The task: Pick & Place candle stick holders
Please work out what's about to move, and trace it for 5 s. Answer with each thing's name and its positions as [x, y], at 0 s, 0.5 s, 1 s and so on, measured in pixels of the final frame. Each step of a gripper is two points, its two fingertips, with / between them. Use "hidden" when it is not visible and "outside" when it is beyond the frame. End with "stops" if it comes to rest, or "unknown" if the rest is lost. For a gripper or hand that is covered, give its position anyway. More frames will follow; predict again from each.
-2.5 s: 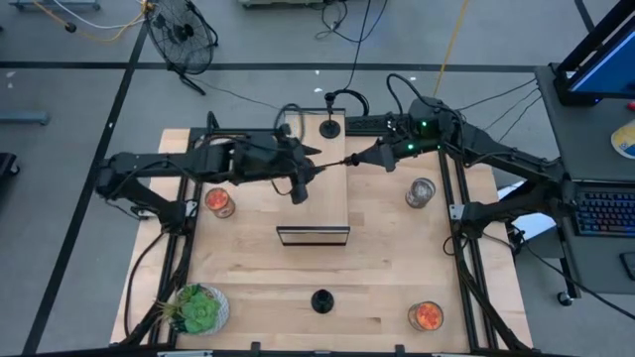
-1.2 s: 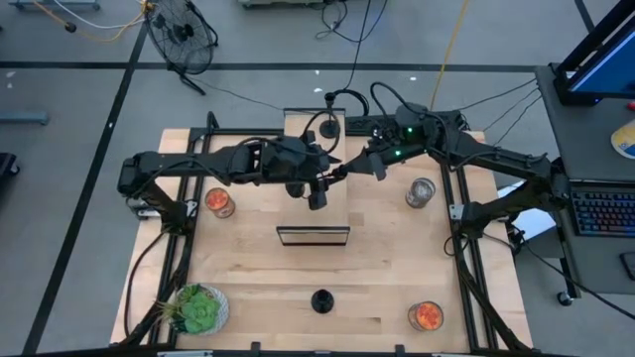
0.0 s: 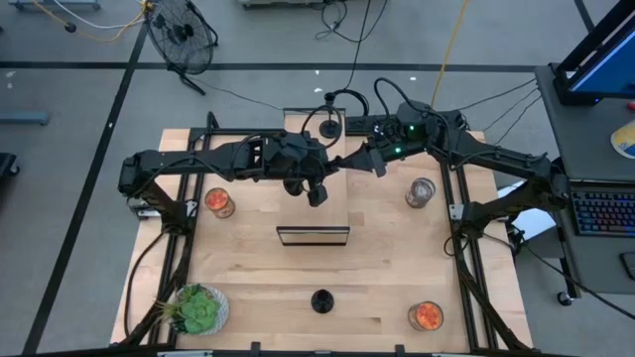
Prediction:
black candlestick holder: [308, 178] [296, 148] [300, 123] [301, 117] stops
robot's left gripper: [337, 163]/[338, 164] [315, 133]/[315, 134] [317, 102]/[318, 103] [317, 98]/[318, 98] [309, 97]/[310, 98] [309, 94]/[309, 94] [311, 94]/[312, 95] [311, 97]/[312, 99] [310, 96]/[312, 98] [309, 95]/[314, 101] [305, 91]/[314, 99]
robot's right gripper: [340, 168]/[340, 166] [348, 161]/[348, 157] [361, 150]/[361, 150] [368, 150]/[368, 150] stops

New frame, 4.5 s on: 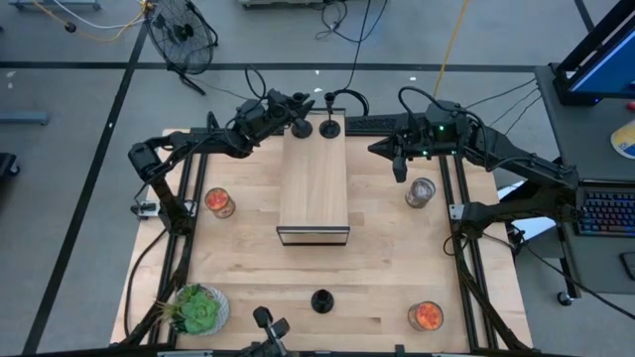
robot's left gripper: [309, 95]/[314, 101] [305, 91]/[314, 99] [305, 89]/[314, 99] [295, 77]/[308, 89] [286, 74]/[297, 91] [286, 122]/[294, 142] [291, 155]/[300, 176] [318, 193]/[326, 216] [327, 247]/[335, 270] [317, 267]/[330, 281] [311, 283]/[327, 293]
robot's right gripper: [368, 149]/[368, 149] [368, 148]/[368, 148] [368, 148]/[368, 148] [368, 148]/[368, 148] [368, 149]/[368, 149] [384, 146]/[384, 146] [398, 159]/[398, 159] [408, 171]/[408, 171] stops

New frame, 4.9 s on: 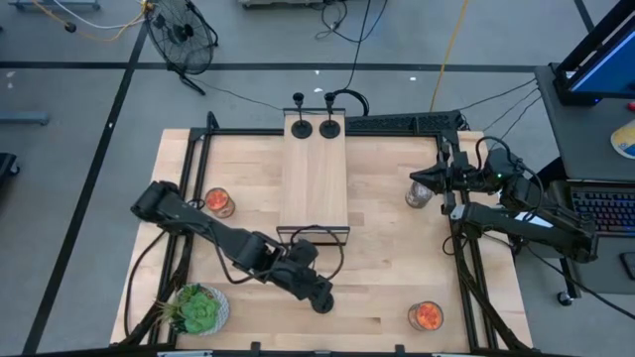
black candlestick holder: [322, 301] [322, 301] [323, 301] [326, 301] [336, 296] [358, 257] [326, 190] [309, 143] stops
robot's left gripper: [312, 279]/[328, 289] [310, 287]/[326, 297] [309, 286]/[326, 296] [315, 289]/[323, 294] [324, 294]/[325, 295] [338, 247]/[339, 248] [307, 179]/[308, 179] [292, 137]/[293, 138] stops

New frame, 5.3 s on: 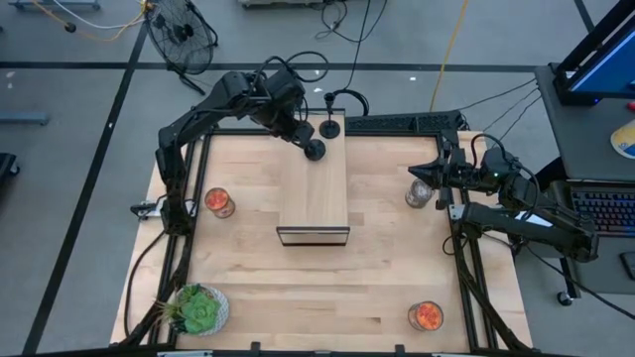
robot's left gripper: [295, 135]/[296, 135] [297, 128]/[300, 130] [301, 123]/[304, 124] [304, 106]/[307, 108] [279, 132]/[281, 134] [292, 152]/[293, 153] [292, 165]/[293, 165] [296, 163]/[296, 164] [295, 157]/[296, 158] [297, 161]/[298, 161] [301, 159]/[302, 160]

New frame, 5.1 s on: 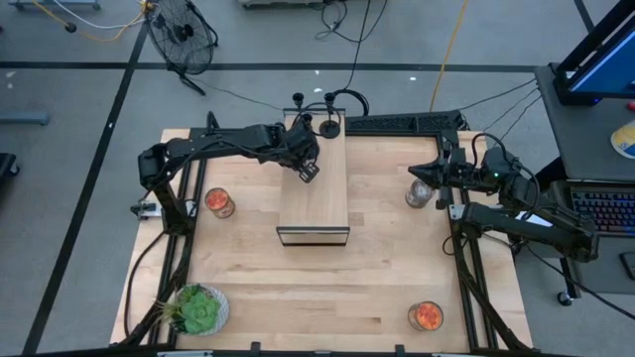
robot's left gripper: [301, 159]/[302, 160] [305, 158]/[306, 159] [300, 150]/[302, 151] [261, 168]/[263, 169] [231, 176]/[234, 177] [219, 181]/[222, 182] [226, 186]/[229, 188] [225, 187]/[228, 188] [225, 188]/[229, 191] [215, 198]/[228, 205] [218, 205]/[230, 213]

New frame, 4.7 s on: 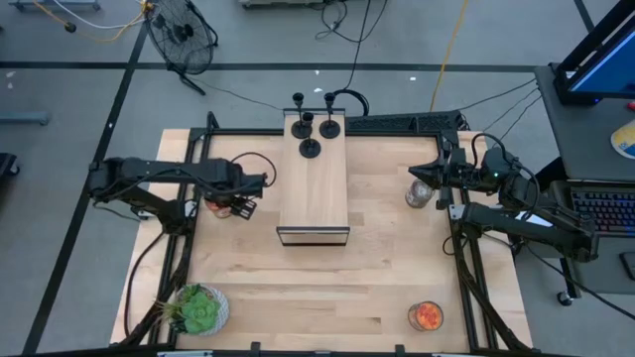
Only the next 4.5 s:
glass jar with orange candle: [219, 202] [219, 202] [216, 202] [222, 202] [228, 194] [231, 181] [252, 185] [285, 187] [296, 188] [306, 186]
robot's left gripper: [217, 202]/[230, 209] [217, 206]/[229, 213] [226, 208]/[226, 208] [231, 209]/[231, 209] [231, 199]/[231, 199] [242, 189]/[242, 189] [260, 192]/[260, 192] [285, 191]/[285, 191] [297, 193]/[297, 193] [304, 191]/[304, 191]
robot's right gripper: [407, 169]/[407, 169] [407, 169]/[407, 169] [407, 169]/[407, 169] [407, 169]/[407, 169] [407, 168]/[407, 168] [398, 170]/[398, 170] [367, 177]/[367, 177] [336, 193]/[334, 186] [313, 200]/[312, 180] [303, 198]/[305, 172]

